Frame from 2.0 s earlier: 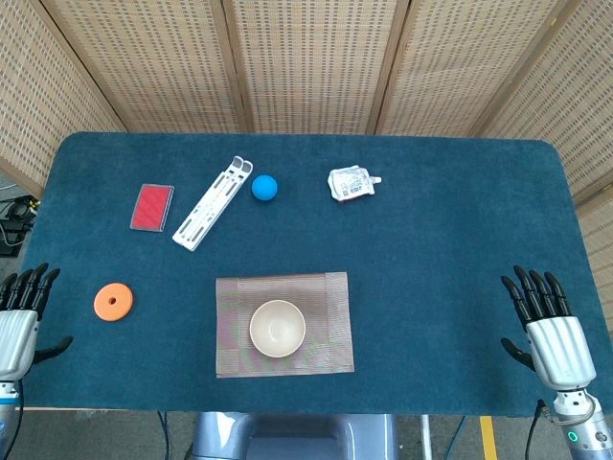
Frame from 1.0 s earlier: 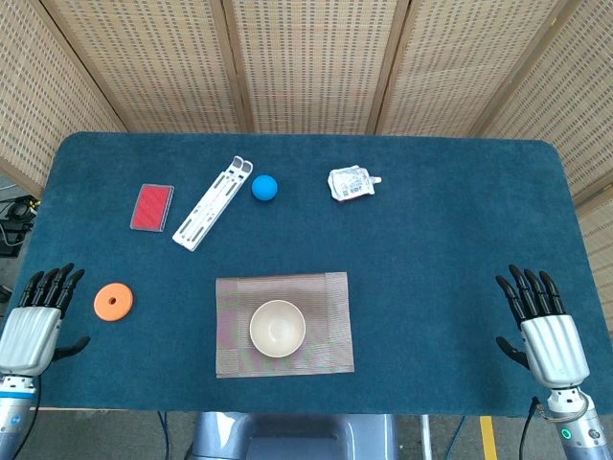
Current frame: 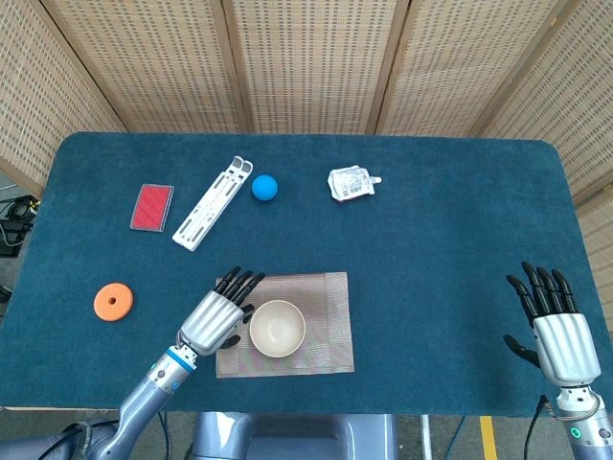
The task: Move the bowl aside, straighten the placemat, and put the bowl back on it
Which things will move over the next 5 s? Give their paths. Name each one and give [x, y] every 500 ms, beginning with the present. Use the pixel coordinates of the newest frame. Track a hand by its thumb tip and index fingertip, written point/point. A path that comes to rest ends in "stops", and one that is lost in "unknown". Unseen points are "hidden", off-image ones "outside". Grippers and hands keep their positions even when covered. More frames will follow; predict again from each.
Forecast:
beige bowl: [278, 329] [278, 329] [281, 327] [240, 306] [160, 277] [141, 285] [154, 284] [161, 293] stops
left robot hand: [239, 338]/[246, 320] [244, 342]/[253, 327] [257, 344]/[262, 334] [230, 317]/[233, 310] [150, 291]/[151, 287] [129, 303]/[132, 293] [131, 303]/[139, 279] [139, 310]/[155, 267] [178, 333]/[189, 308] [212, 360]/[220, 350] [211, 365]/[217, 358]

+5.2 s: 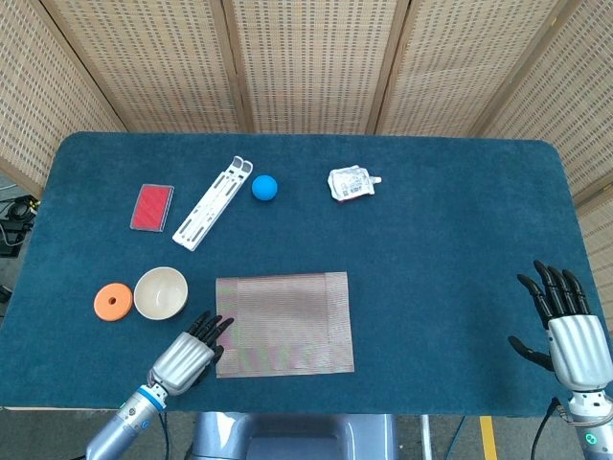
brown woven placemat: [284, 325] [284, 325] [284, 325] [284, 325] [284, 325] [285, 324] [285, 322] [285, 322] [285, 322] [284, 310] [284, 293]
left robot hand: [211, 367]/[216, 361] [214, 370]/[219, 364] [215, 371]/[220, 365] [216, 372]/[220, 366] [219, 371]/[222, 366] [223, 369]/[227, 363] [224, 363]/[228, 357] [225, 338]/[229, 332] [234, 294]/[238, 287] [240, 237]/[243, 231] [228, 216]/[235, 188]
right robot hand: [510, 337]/[519, 275] [513, 337]/[523, 275] [513, 338]/[523, 275] [512, 338]/[523, 275] [512, 339]/[523, 275] [511, 340]/[522, 277] [512, 340]/[522, 277] [514, 339]/[525, 276] [525, 331]/[538, 268] [537, 323]/[554, 260] [540, 321]/[558, 258]

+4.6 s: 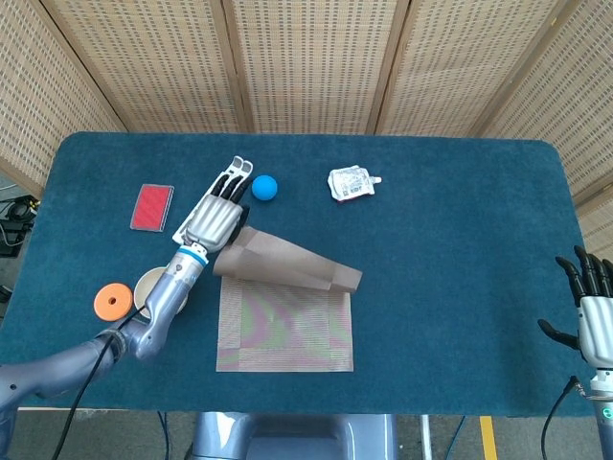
brown woven placemat: [284, 307] [284, 290] [284, 277] [284, 277] [284, 277] [284, 277] [284, 277] [284, 277] [284, 277] [284, 275] [282, 270]
left robot hand: [240, 225]/[243, 219] [224, 213]/[233, 180] [206, 213]/[219, 156] [171, 260]/[183, 199] [108, 309]/[109, 245] [84, 327]/[77, 259] stops
right robot hand: [539, 321]/[557, 258] [540, 321]/[558, 258] [538, 322]/[554, 260] [523, 328]/[533, 267] [495, 344]/[494, 284] [428, 378]/[413, 319] [372, 383]/[355, 330] [351, 380]/[336, 332] [338, 377]/[324, 329] [334, 372]/[323, 327] [331, 355]/[320, 321]

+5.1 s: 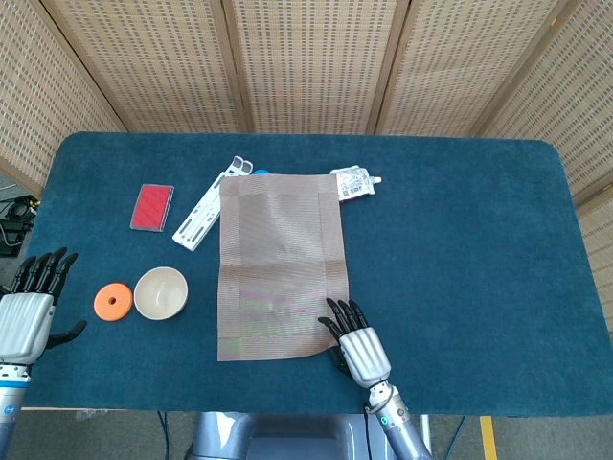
brown woven placemat: [282, 268] [282, 268] [282, 268] [283, 269] [291, 277] [314, 291] [335, 297] [360, 292] [375, 289] stops
left robot hand: [85, 322]/[77, 254] [86, 322]/[78, 254] [87, 323]/[80, 255] [88, 324]/[81, 256] [90, 325]/[84, 257] [94, 327]/[89, 259] [97, 327]/[94, 260] [98, 325]/[96, 258] [106, 320]/[106, 253] [157, 299]/[172, 235] [222, 293]/[248, 237]
right robot hand: [330, 351]/[319, 320] [334, 353]/[327, 332] [333, 352]/[333, 344] [338, 351]/[337, 343] [359, 349]/[357, 340] [404, 342]/[401, 333] [439, 324]/[437, 314] [467, 290]/[465, 278] [488, 281]/[488, 244] [509, 302]/[524, 240] [526, 307]/[554, 244]

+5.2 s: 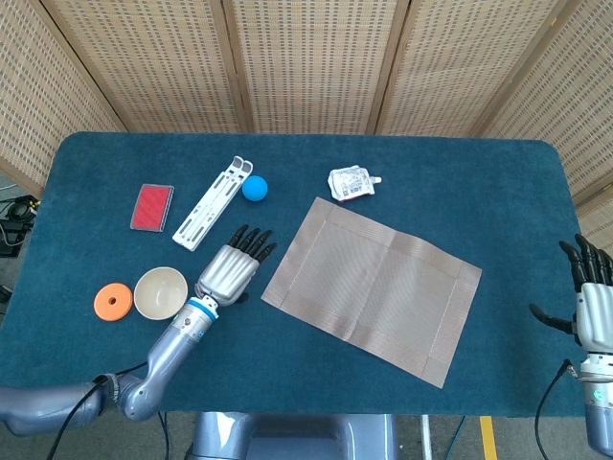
brown woven placemat: [374, 289] [374, 289] [374, 289] [375, 289] [375, 290] [369, 291] [355, 298] [346, 312] [346, 318] stops
left robot hand: [246, 296]/[275, 245] [261, 303]/[287, 263] [267, 298]/[287, 269] [277, 293]/[289, 277] [282, 289]/[290, 281] [277, 287]/[282, 282] [268, 302]/[274, 298] [269, 338]/[275, 334] [271, 353]/[282, 346] [254, 356]/[288, 328] [199, 343]/[230, 302]

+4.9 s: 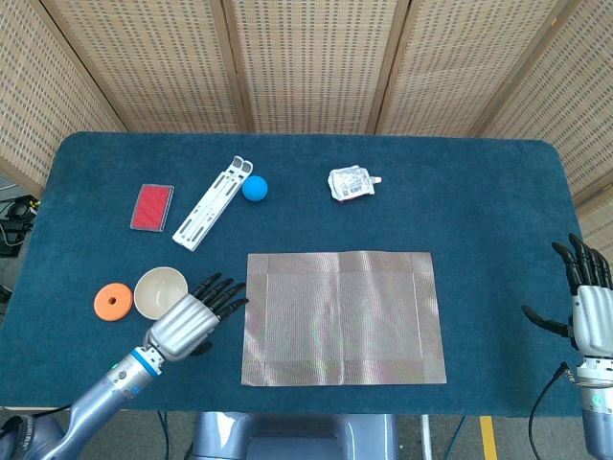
beige bowl: [161, 293] [161, 293] [161, 293] [161, 293] [171, 292] [192, 293] [229, 285] [306, 299] [342, 310] stops
left robot hand: [211, 345]/[247, 301] [151, 333]/[163, 307] [141, 325]/[146, 310] [147, 322]/[150, 314] [159, 320]/[161, 313] [172, 317]/[174, 310] [206, 306]/[210, 299] [282, 315]/[285, 310] [318, 323]/[325, 315] [268, 312]/[296, 269] [216, 293]/[235, 242]
right robot hand: [523, 307]/[553, 243] [515, 309]/[541, 247] [512, 310]/[536, 247] [510, 311]/[534, 248] [510, 312]/[534, 249] [511, 311]/[534, 248] [512, 310]/[537, 246] [516, 308]/[542, 245] [516, 307]/[541, 244] [511, 311]/[533, 248] [505, 315]/[523, 252]

